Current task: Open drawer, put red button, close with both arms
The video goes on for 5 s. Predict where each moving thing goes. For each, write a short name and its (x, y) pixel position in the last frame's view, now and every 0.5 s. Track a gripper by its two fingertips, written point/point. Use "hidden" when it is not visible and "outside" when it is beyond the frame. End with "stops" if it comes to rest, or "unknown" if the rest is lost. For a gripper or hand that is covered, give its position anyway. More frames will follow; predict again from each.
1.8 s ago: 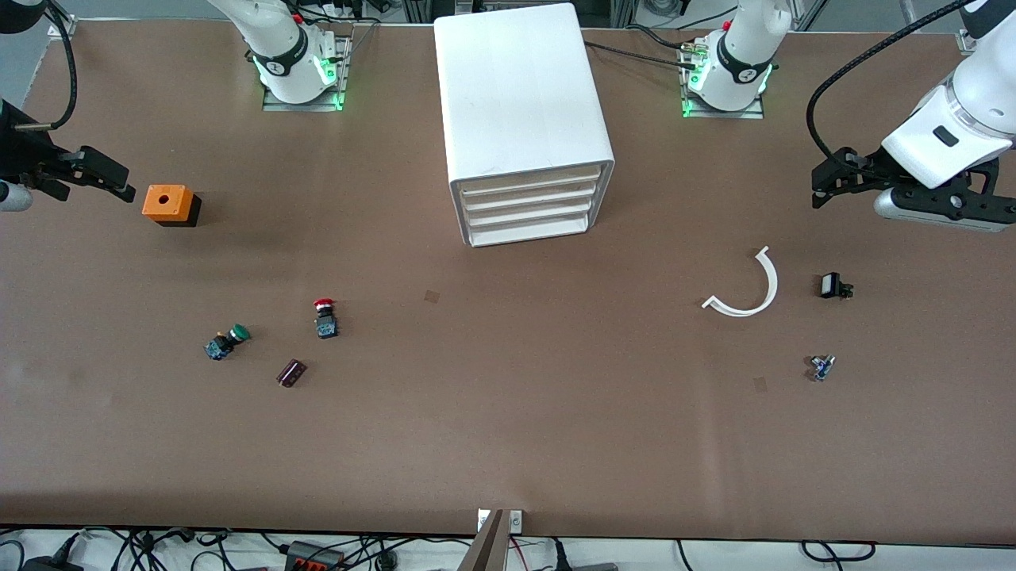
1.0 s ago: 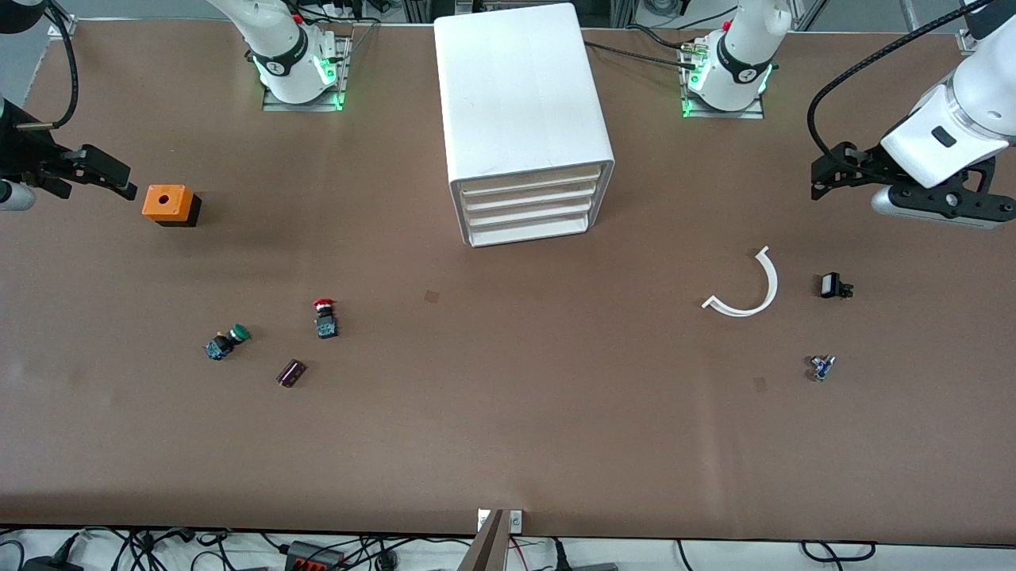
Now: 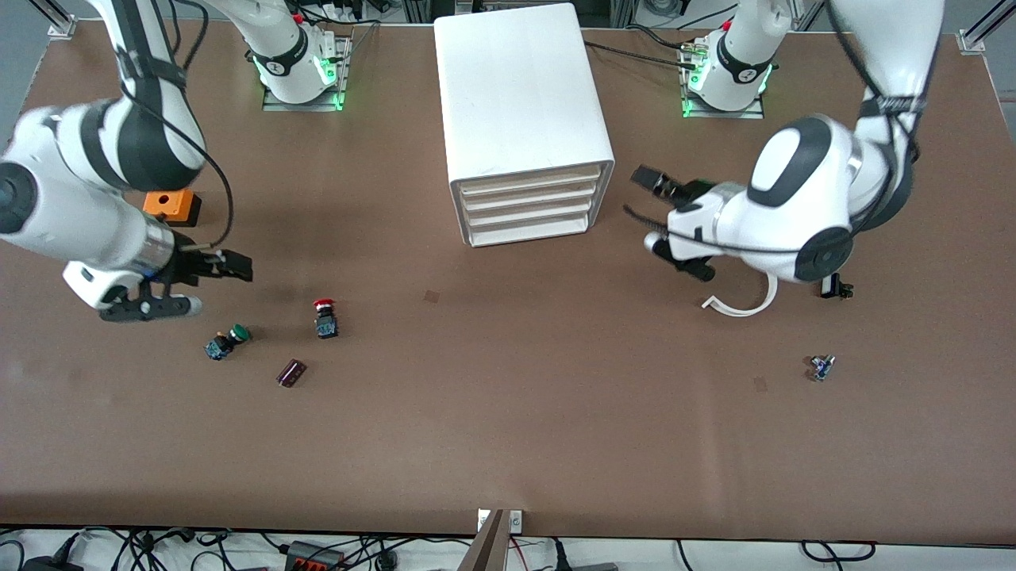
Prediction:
red push button: (325, 317) (325, 317) (325, 317) (325, 317) (325, 317) (322, 332) (382, 308) hidden hidden hidden hidden
white drawer: (522, 127) (522, 127) (522, 127) (522, 127) (522, 127) (528, 179) (531, 192) (533, 201) stops
robot's left gripper: (634, 176)/(671, 199) (582, 219)/(604, 243) (560, 196)/(572, 223) (555, 190)/(560, 211) (549, 193)/(550, 198) (553, 240)/(554, 244) (562, 259)/(566, 277) (618, 254)/(634, 287) (692, 264)/(733, 291) (776, 309)/(833, 331) (763, 316)/(819, 334)
robot's right gripper: (196, 280)/(246, 276) (256, 319)/(301, 313) (298, 325)/(340, 317) (301, 323)/(343, 314) (308, 320)/(340, 314) (313, 331)/(331, 328) (328, 342)/(349, 335) (434, 294)/(455, 285) (512, 249)/(533, 242) stops

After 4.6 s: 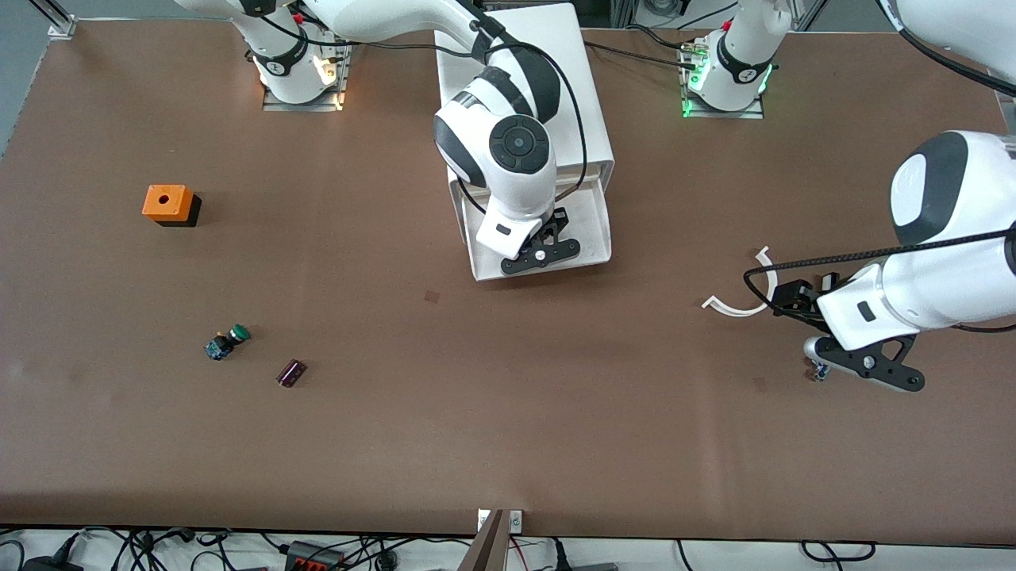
red push button: hidden hidden (525, 243) (525, 243) (525, 243) (525, 243) hidden hidden hidden hidden (518, 187)
white drawer: (533, 201) (533, 201) (533, 201) (533, 201) (533, 201) (533, 199) (528, 165) (523, 131) stops
robot's left gripper: (776, 311)/(833, 332) (763, 316)/(818, 334) (761, 317)/(817, 333) (721, 323)/(775, 331) (581, 308)/(631, 308) (528, 300)/(574, 300) (517, 266)/(561, 269) (508, 239)/(551, 236) (501, 220)/(544, 216) (504, 220)/(546, 216) (562, 254)/(609, 248)
robot's right gripper: (518, 248)/(537, 242) (514, 244)/(533, 239) (507, 245)/(552, 236) (394, 295)/(450, 294) (232, 305)/(291, 305) (176, 312)/(234, 314) (90, 283)/(149, 289) (50, 245)/(115, 246) (74, 219)/(137, 220) (78, 211)/(140, 212) (78, 211)/(140, 212)

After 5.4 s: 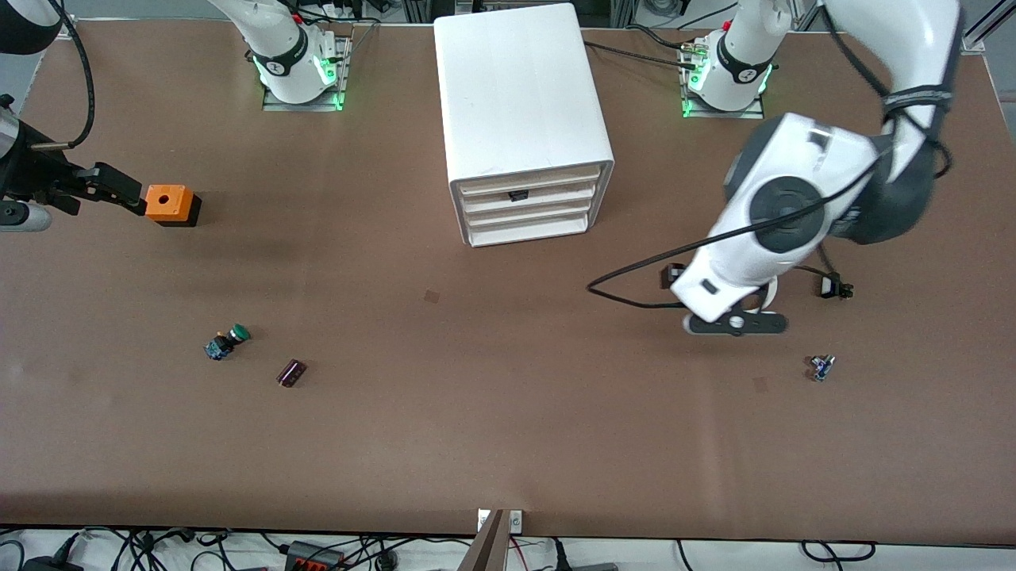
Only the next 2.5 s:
robot's left gripper: (679, 286)/(734, 286) (790, 237)/(853, 248) (849, 224)/(914, 236) (845, 214)/(910, 224) (837, 216)/(899, 224) (837, 216)/(898, 224)

